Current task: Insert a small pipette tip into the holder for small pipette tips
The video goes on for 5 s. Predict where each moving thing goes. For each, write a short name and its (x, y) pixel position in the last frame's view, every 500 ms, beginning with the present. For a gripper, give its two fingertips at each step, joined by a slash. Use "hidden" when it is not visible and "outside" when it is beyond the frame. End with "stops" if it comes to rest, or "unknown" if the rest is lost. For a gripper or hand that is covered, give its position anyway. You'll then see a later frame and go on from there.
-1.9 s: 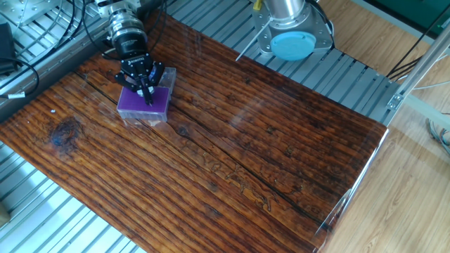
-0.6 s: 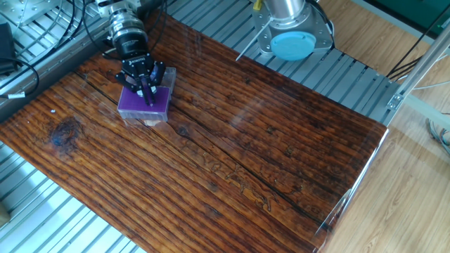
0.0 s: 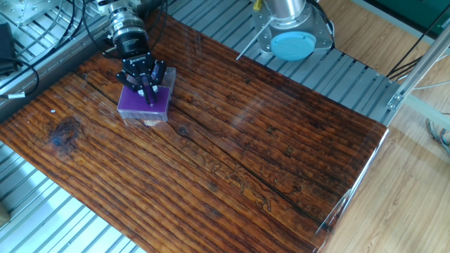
gripper: (156, 98)/(147, 100) (155, 97)/(147, 100) (154, 96)/(146, 98) (152, 92)/(144, 95) (142, 92)/(134, 95) (125, 91)/(117, 93) (111, 94)/(107, 95) (103, 96)/(99, 97) (98, 96)/(94, 97) (97, 97)/(93, 98) (99, 106)/(96, 106)

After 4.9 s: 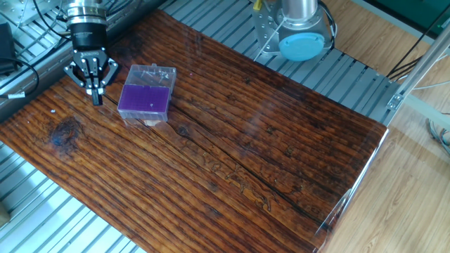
gripper: (99, 104)/(95, 105) (101, 107)/(97, 108) (101, 108)/(97, 108) (103, 109)/(100, 109) (107, 109)/(104, 109) (111, 109)/(107, 109) (119, 113)/(116, 113) (132, 120)/(128, 120) (140, 123)/(138, 123) (147, 116)/(145, 116) (149, 116)/(148, 116)

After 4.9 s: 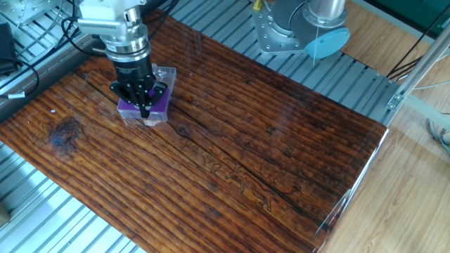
gripper: (148, 116)/(146, 116) (155, 113)/(153, 112) (156, 111)/(154, 111) (155, 112)/(154, 112) (155, 111)/(154, 111) (156, 111)/(154, 111) (155, 110)/(153, 110) (155, 112)/(154, 112) (159, 110)/(157, 110) stops

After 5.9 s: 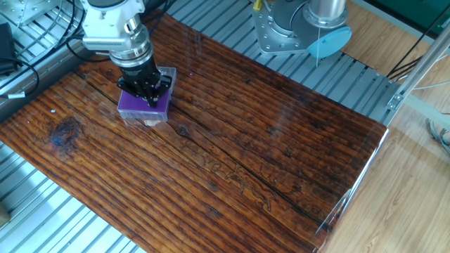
gripper: (156, 106)/(154, 106) (156, 102)/(154, 102) (157, 105)/(156, 105) (149, 116)/(148, 116) (149, 115)/(148, 115) (149, 112)/(149, 112) (151, 110)/(150, 110) (151, 106)/(151, 106) (143, 102)/(143, 102) (140, 104)/(140, 104) (144, 104)/(144, 104)

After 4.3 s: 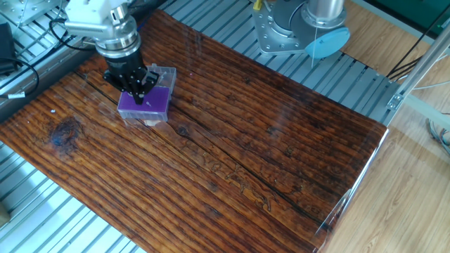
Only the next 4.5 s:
gripper: (141, 102)/(141, 102) (142, 104)/(141, 104) (147, 104)/(146, 104) (149, 103)/(148, 103) (146, 100)/(146, 100) (146, 94)/(145, 94) (146, 87)/(146, 86) (132, 88)/(132, 88) (143, 98)/(142, 98) (180, 105)/(179, 105)

